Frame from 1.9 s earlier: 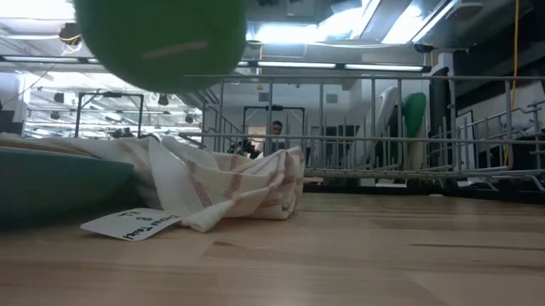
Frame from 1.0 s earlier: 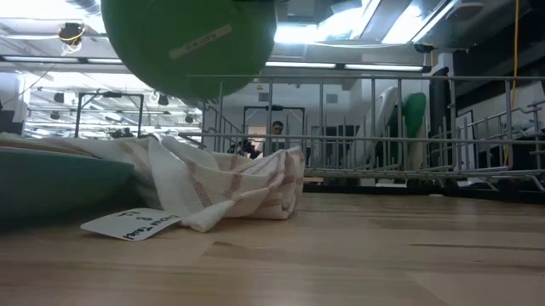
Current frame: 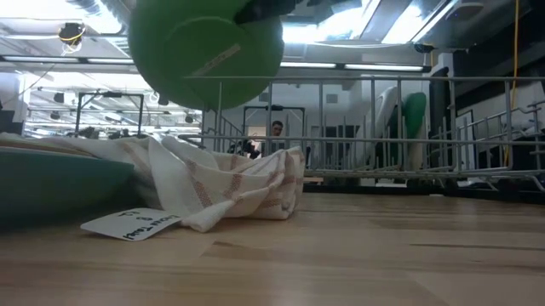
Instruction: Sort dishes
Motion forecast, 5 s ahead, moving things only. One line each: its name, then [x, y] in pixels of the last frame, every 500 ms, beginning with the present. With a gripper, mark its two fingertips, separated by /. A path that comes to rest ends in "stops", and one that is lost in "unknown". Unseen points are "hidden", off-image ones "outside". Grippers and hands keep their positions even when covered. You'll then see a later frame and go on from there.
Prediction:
light green plate: [205, 36] [246, 33] [316, 61] [349, 79] [339, 87] [333, 102] [334, 108] [335, 114] stops
robot's left gripper: outside outside [137, 13]/[136, 13] [129, 49]/[127, 52] [134, 52]/[132, 55] stops
robot's right gripper: [236, 26]/[234, 26] [250, 7]/[250, 8] [312, 29]/[314, 31] [337, 52]/[338, 53] [327, 56]/[329, 57] [318, 69]/[320, 70] [321, 76]/[324, 77] [320, 88]/[325, 91] [320, 90]/[327, 93] stops

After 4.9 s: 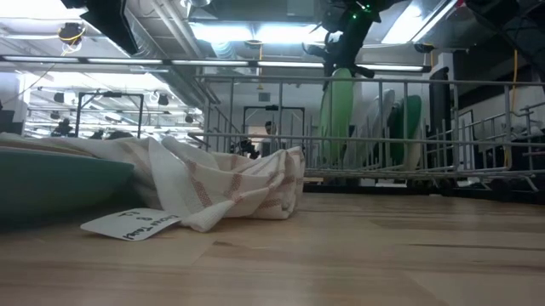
light green plate: [336, 117] [336, 117] [335, 117] [335, 117] [335, 117] [335, 117] [335, 117] [338, 119] [341, 129] [344, 130] [347, 132]
robot's left gripper: [135, 52]/[134, 54] [178, 40]/[181, 39] [228, 59]/[228, 52] [220, 80]/[221, 74] [217, 85]/[218, 79] stops
robot's right gripper: [323, 92]/[330, 95] [321, 91]/[328, 93] [320, 90]/[327, 93] [320, 90]/[327, 93] [320, 90]/[327, 93] [320, 90]/[327, 93] [310, 84]/[333, 94] [316, 88]/[336, 97] [327, 93]/[350, 100] [330, 93]/[353, 102] [350, 85]/[374, 91]

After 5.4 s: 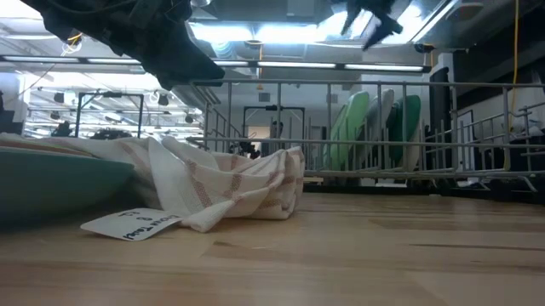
robot's left gripper: [217, 86]/[217, 80] [189, 66]/[174, 56] [172, 89]/[155, 80] [172, 91]/[157, 80] [121, 68]/[106, 45] [99, 101]/[93, 93] [105, 144]/[101, 144] [110, 164]/[106, 168] [109, 177]/[105, 182] [114, 172]/[114, 173] [121, 144]/[121, 144]
robot's right gripper: [339, 35]/[360, 50] outside outside outside outside [204, 15]/[198, 24] [239, 32]/[227, 45] [278, 48]/[260, 60] [279, 48]/[261, 60] [278, 48]/[261, 60] [268, 42]/[254, 57]

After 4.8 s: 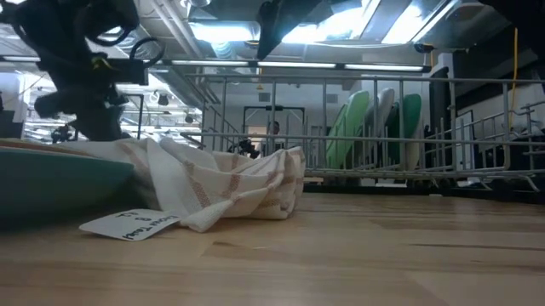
purple plate: hidden [101, 112] [103, 75] [113, 38] [131, 21] [149, 17] [160, 26] [168, 33] [219, 39] [270, 44] [321, 50]
robot's left gripper: [122, 157]/[122, 157] [108, 117]/[108, 117] [88, 45]/[88, 45] outside outside outside outside outside outside outside outside
robot's right gripper: [274, 44]/[259, 59] [252, 35]/[242, 50] [232, 36]/[219, 41] [204, 35]/[190, 30] [195, 20]/[182, 18] [203, 34]/[198, 34] [210, 39]/[207, 40] [210, 37]/[208, 37] [255, 14]/[255, 15] outside [307, 14]/[309, 16]

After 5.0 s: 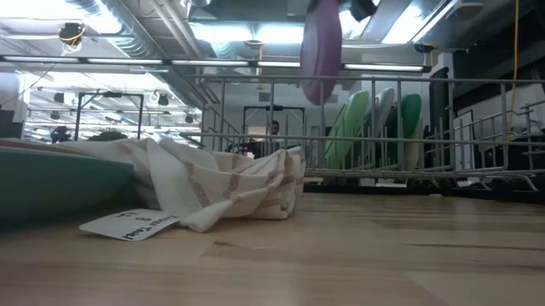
purple plate: [321, 50] [323, 57] [325, 64] [328, 72] [332, 80] [340, 95] [347, 97] [346, 99] [351, 122] stops
robot's left gripper: outside outside outside outside outside outside outside outside outside outside [129, 52]/[129, 54]
robot's right gripper: [307, 14]/[309, 16] [294, 33]/[295, 35] [310, 25]/[312, 27] [309, 41]/[311, 43] [315, 46]/[316, 48] [330, 59]/[339, 63] [345, 61]/[354, 65] [344, 65]/[354, 68] [348, 72]/[366, 76] [351, 58]/[367, 64] [362, 34]/[368, 40]

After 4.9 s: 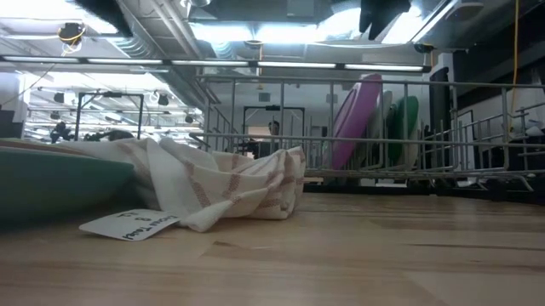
robot's left gripper: [130, 34]/[130, 36] [102, 104]/[96, 100] [80, 85]/[66, 70] [108, 102]/[107, 102] [90, 142]/[88, 147] [76, 171]/[71, 177] [89, 172]/[85, 179] [86, 174]/[84, 179] [85, 177]/[85, 177] [88, 173]/[88, 173] [78, 177]/[78, 177]
robot's right gripper: [360, 34]/[369, 41] [360, 36]/[363, 43] [350, 35]/[351, 46] [340, 31]/[341, 43] [341, 31]/[342, 43] [341, 32]/[342, 43] [340, 31]/[341, 43] [340, 31]/[341, 43] [340, 31]/[340, 42] [296, 8]/[294, 18] [251, 34]/[246, 38]

